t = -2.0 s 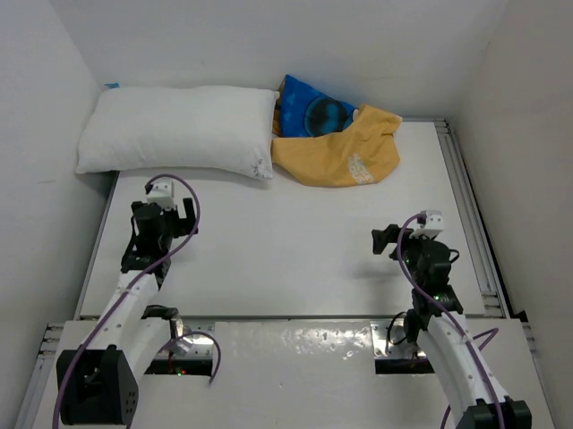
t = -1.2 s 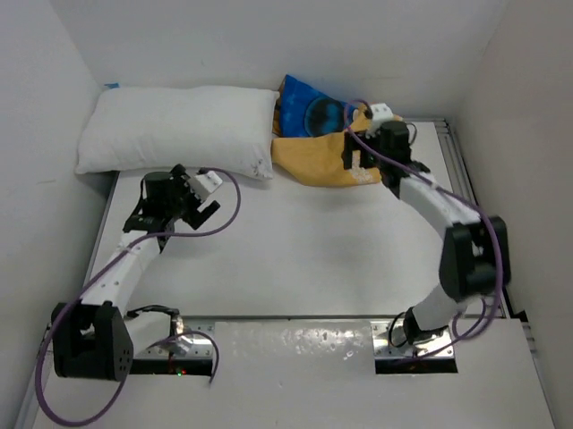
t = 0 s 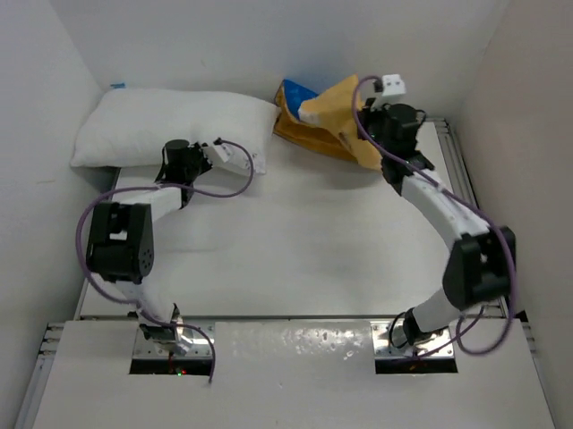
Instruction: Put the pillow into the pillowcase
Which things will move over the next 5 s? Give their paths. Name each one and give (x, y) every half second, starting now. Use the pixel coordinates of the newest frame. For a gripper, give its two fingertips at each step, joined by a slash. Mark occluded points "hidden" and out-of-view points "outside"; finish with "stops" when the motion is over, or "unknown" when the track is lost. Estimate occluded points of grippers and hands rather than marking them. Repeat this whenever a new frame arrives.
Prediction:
white pillow: (177, 131) (201, 166) (211, 184) stops
yellow and blue pillowcase: (330, 122) (352, 161) (341, 192) (344, 205) (347, 209) (347, 209) (347, 209) (348, 209) (355, 194) (367, 181) (351, 186)
robot's left gripper: (197, 153)/(198, 154) (225, 190)/(225, 191) (227, 205)/(234, 238) (226, 207)/(234, 240) (228, 205)/(236, 238) (227, 205)/(237, 237) (227, 204)/(237, 236) (227, 203)/(237, 235) (227, 203)/(237, 235) (227, 203)/(237, 235) (221, 196)/(237, 226)
robot's right gripper: (355, 113)/(355, 113) (376, 104)/(376, 104) (347, 121)/(348, 121) (341, 143)/(369, 147) (351, 167)/(362, 166) (341, 189)/(349, 188) (342, 197)/(351, 195) (347, 180)/(347, 180) (386, 116)/(386, 116) (411, 81)/(411, 81) (322, 84)/(322, 84)

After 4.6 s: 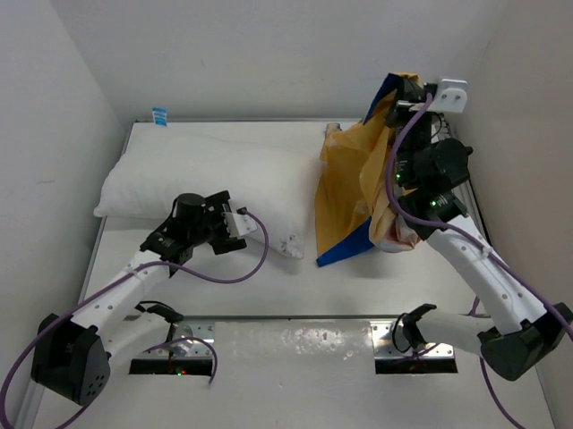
yellow and blue pillowcase: (369, 179) (348, 187) (331, 193) (332, 193) (335, 190) (380, 177) (390, 185) (378, 206) stops
robot's left gripper: (226, 202)/(237, 235) (218, 192)/(236, 221) (218, 185)/(241, 211) (244, 147)/(262, 177) (261, 159)/(261, 160) (276, 147)/(276, 149) (292, 185)/(293, 189) (274, 189)/(282, 222) (265, 182)/(276, 214) (265, 183)/(276, 215) (247, 218)/(240, 247)
robot's right gripper: (405, 74)/(405, 74) (295, 116)/(297, 113) (332, 160)/(334, 159) (359, 222)/(384, 230) (383, 211)/(383, 211) (467, 120)/(467, 120) (483, 67)/(483, 67) (331, 110)/(356, 108) (347, 143)/(361, 141) (366, 156)/(366, 156) (362, 189)/(394, 191)

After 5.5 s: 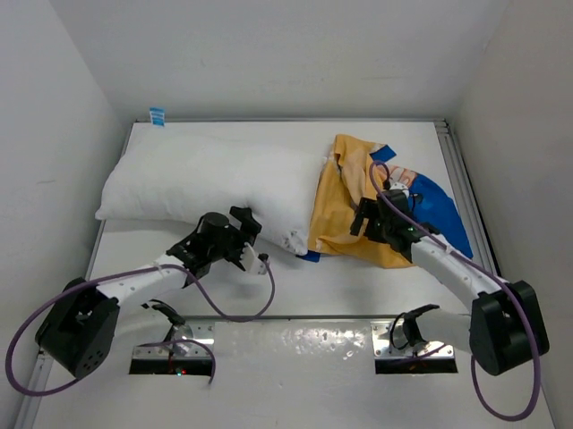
white pillow: (215, 183) (213, 172) (230, 179) (243, 192) (247, 199) (249, 202) (248, 203) (245, 206) (248, 217) (247, 213) (248, 210)
robot's left gripper: (250, 211)/(241, 237) (244, 196)/(245, 198) (278, 188)/(278, 190) (293, 222)/(288, 238) (299, 168)/(304, 198) (299, 133)/(310, 162) (304, 171)/(304, 172) (305, 168)/(305, 169) (309, 174)/(309, 184) (308, 171)/(304, 194) (309, 173)/(309, 174)
robot's right gripper: (353, 227)/(378, 233) (368, 223)/(368, 223) (368, 200)/(368, 200) (356, 232)/(357, 232) (372, 190)/(372, 190) (360, 153)/(379, 158) (367, 167)/(367, 167) (367, 143)/(367, 143) (363, 150)/(363, 150) (352, 166)/(352, 166) (350, 151)/(350, 151)

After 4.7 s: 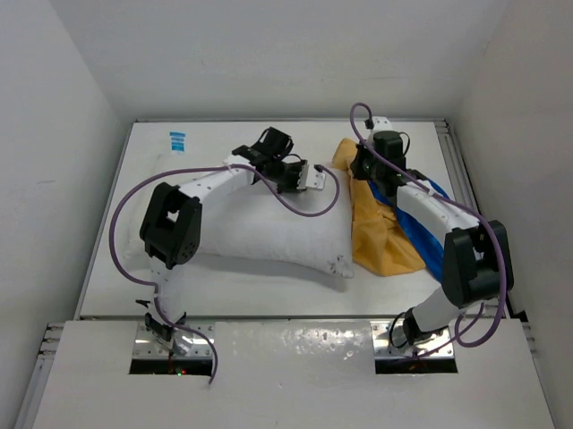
white pillow: (247, 213) (249, 208) (251, 208) (252, 213) (258, 204) (261, 198) (261, 198) (260, 198) (260, 193) stops
yellow and blue pillowcase: (390, 212) (392, 204) (392, 200) (391, 200) (392, 200) (394, 199) (395, 199) (395, 198) (397, 195) (401, 194) (402, 196)
robot's left gripper: (306, 189)/(306, 190) (311, 163)/(312, 164) (311, 167)/(311, 168) (312, 175)/(311, 177) (315, 149)/(315, 150) (303, 122)/(313, 156) (305, 196)/(292, 228) (308, 196)/(300, 221) (302, 199)/(302, 201) (302, 188)/(302, 190) (305, 194)/(305, 196)
robot's right gripper: (352, 165)/(352, 165) (343, 151)/(343, 151) (352, 153)/(352, 153) (358, 139)/(358, 139) (347, 158)/(349, 158) (358, 157)/(384, 161) (370, 215)/(378, 218) (367, 215)/(373, 217) (381, 218)/(381, 218) (370, 220)/(370, 220) (345, 217)/(347, 217)

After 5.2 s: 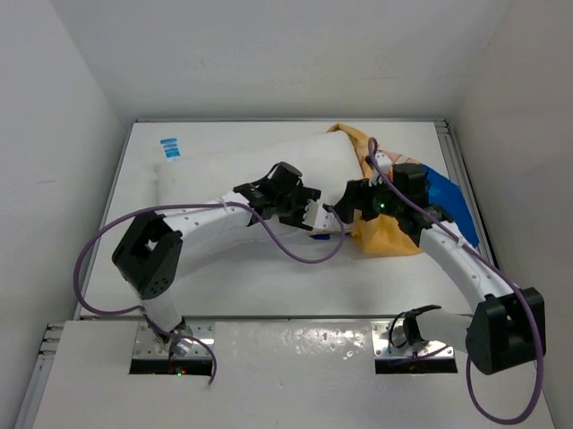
white pillow: (261, 191) (261, 191) (261, 191) (259, 199) (262, 220) (264, 220) (257, 209) (255, 206) (255, 206) (253, 201) (256, 191)
yellow and blue pillowcase: (402, 197) (402, 197) (402, 197) (399, 196) (398, 208) (394, 206) (385, 186) (383, 181) (383, 181) (381, 176) (378, 182)
robot's left gripper: (307, 198)/(302, 216) (321, 150)/(321, 152) (298, 140)/(310, 165) (310, 167)/(310, 169) (323, 190)/(322, 192) (321, 172)/(321, 173) (298, 138)/(310, 154) (285, 149)/(285, 151) (276, 207)/(271, 240) (276, 215)/(276, 217) (284, 203)/(284, 205)
robot's right gripper: (331, 210)/(351, 205) (367, 151)/(375, 153) (359, 152)/(372, 158) (356, 144)/(356, 144) (340, 152)/(340, 152) (328, 164)/(328, 164) (314, 159)/(341, 163) (359, 179)/(383, 183) (350, 218)/(374, 221) (345, 219)/(345, 219) (316, 220)/(330, 217)

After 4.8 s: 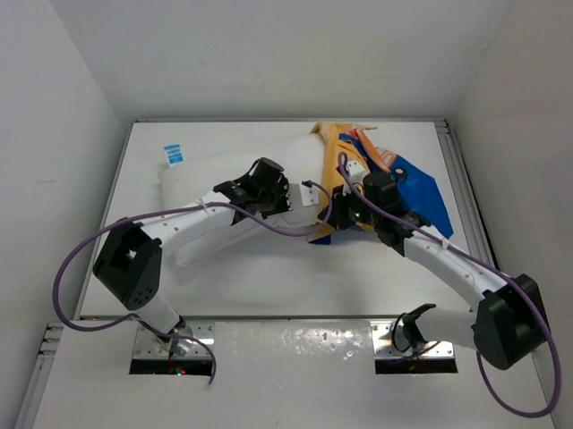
white pillow: (256, 189) (257, 197) (256, 197) (289, 212) (308, 226) (304, 231) (304, 228) (316, 226) (325, 226) (324, 227) (314, 222)
yellow and blue pillowcase: (376, 181) (382, 182) (380, 172) (325, 143) (288, 128) (288, 131) (288, 131) (275, 137) (262, 143) (256, 144) (262, 137)
robot's left gripper: (281, 202)/(281, 204) (302, 166)/(308, 201) (216, 110)/(240, 129) (229, 176)/(240, 200) (248, 182)/(260, 208) (217, 150)/(236, 167) (228, 159)/(229, 159) (232, 171)/(232, 172) (228, 187)/(230, 213) (199, 154)/(215, 177) (219, 193)/(220, 194)
robot's right gripper: (318, 215)/(318, 215) (336, 212)/(360, 220) (336, 201)/(357, 218) (324, 154)/(344, 165) (324, 160)/(347, 168) (305, 143)/(330, 142) (266, 170)/(291, 168) (291, 155)/(291, 155) (283, 154)/(294, 160) (293, 147)/(323, 142) (265, 209)/(291, 192)

